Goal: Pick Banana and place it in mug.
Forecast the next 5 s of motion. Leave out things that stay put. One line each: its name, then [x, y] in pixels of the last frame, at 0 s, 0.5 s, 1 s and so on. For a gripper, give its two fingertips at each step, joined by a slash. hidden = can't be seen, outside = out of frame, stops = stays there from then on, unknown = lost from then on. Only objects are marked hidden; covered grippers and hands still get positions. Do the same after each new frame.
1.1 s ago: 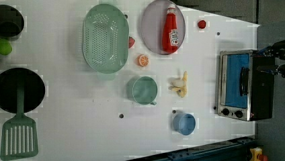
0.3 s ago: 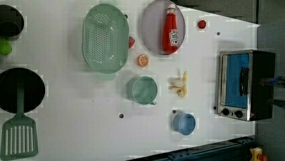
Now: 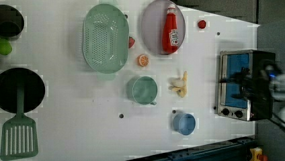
peeled toy banana: [180, 86] [180, 86] [180, 86] [181, 83] [185, 79] [214, 84] [232, 79] [155, 103] [148, 97] [142, 92] [142, 92]
black robot gripper: [219, 81]/[232, 96] [193, 82]/[205, 91] [177, 83]/[191, 89] [175, 83]/[179, 85] [180, 80]/[181, 82] [208, 85]/[209, 88] [225, 83]/[226, 86] [149, 104]/[151, 109] [146, 96]/[155, 105] [145, 87]/[161, 101] [190, 79]/[205, 96]

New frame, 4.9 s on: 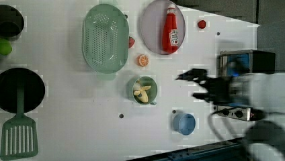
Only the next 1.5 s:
black robot gripper: [175, 79]/[192, 95] [235, 77]/[248, 98] [249, 79]/[262, 100] [256, 81]/[269, 102]

